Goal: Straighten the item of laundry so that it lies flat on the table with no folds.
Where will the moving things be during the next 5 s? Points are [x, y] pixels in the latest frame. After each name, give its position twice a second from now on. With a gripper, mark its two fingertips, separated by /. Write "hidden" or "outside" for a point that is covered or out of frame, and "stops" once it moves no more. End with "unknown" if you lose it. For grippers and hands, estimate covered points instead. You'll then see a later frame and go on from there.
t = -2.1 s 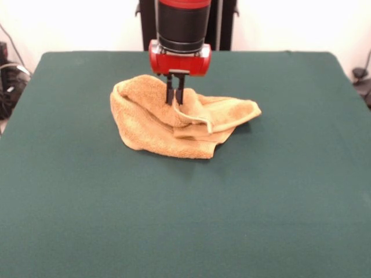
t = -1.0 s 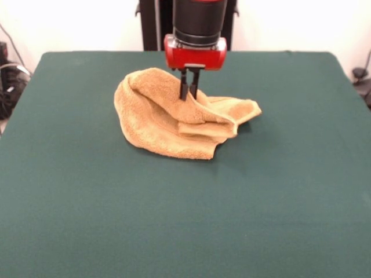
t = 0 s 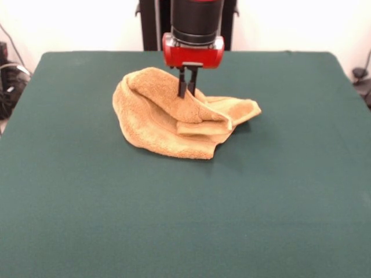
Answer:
orange towel: [176, 116] [175, 116] [171, 114] [167, 110] [167, 103] [170, 98] [172, 95] [172, 94] [175, 93] [181, 91] [185, 91]
gripper: [192, 99]/[192, 99] [182, 98]/[182, 98] [162, 90]/[162, 90] [164, 82]/[164, 82] [168, 74]/[168, 74] [177, 65]/[177, 65] [179, 62]/[179, 62] [179, 62]/[179, 62] [185, 62]/[185, 62] [195, 60]/[195, 60] [203, 61]/[203, 61]

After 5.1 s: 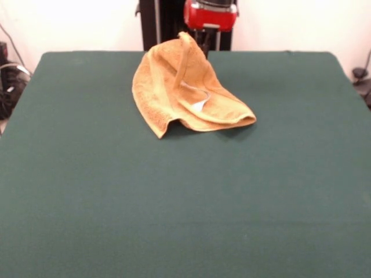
orange towel: [185, 91] [186, 91] [190, 91] stops
gripper: [204, 61]/[204, 61] [206, 62]/[206, 62] [213, 63]/[213, 63] [218, 62]/[218, 62] [229, 62]/[216, 60] [239, 62]/[222, 60] [242, 63]/[224, 61] [248, 62]/[231, 61] [262, 63]/[245, 62] [278, 63]/[260, 62] [280, 58]/[262, 56]

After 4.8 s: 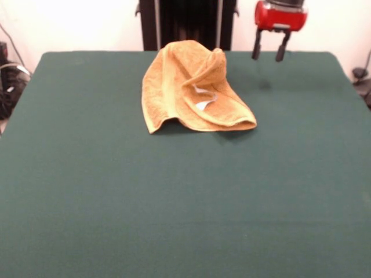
gripper: [280, 62]/[263, 60] [278, 55]/[260, 53] [275, 40]/[255, 38] [264, 16]/[242, 14] [227, 18]/[205, 15] [221, 27]/[200, 25] [217, 34]/[197, 33] [209, 36]/[189, 35] [197, 39]/[177, 38] [189, 45]/[168, 44] [193, 58]/[172, 57]

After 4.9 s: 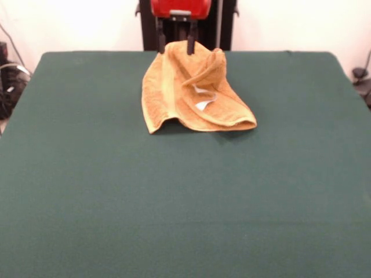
gripper: [193, 57]/[171, 56] [201, 75]/[179, 74] [201, 82]/[180, 83] [200, 85]/[180, 86] [194, 86]/[174, 86] [187, 86]/[167, 86] [187, 86]/[167, 86] [188, 86]/[168, 85] [191, 86]/[170, 85] [207, 85]/[187, 86] [213, 85]/[192, 86]

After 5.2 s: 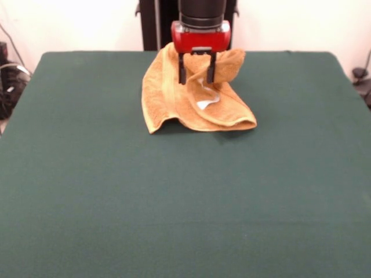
gripper: [212, 85]/[192, 85] [211, 85]/[191, 85] [210, 85]/[190, 85] [202, 83]/[199, 83] [204, 82]/[204, 82] [209, 81]/[209, 81] [244, 76]/[244, 76] [259, 74]/[259, 74] [246, 74]/[246, 74] [234, 72]/[234, 72] [234, 70]/[234, 70]

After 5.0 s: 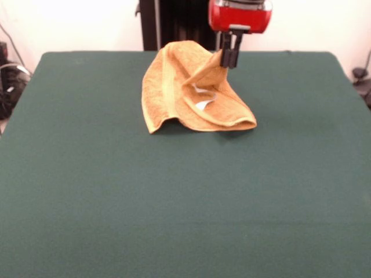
gripper: [234, 69]/[234, 69] [234, 51]/[234, 51] [231, 32]/[231, 32] [224, 35]/[224, 35] [210, 35]/[210, 35] stops

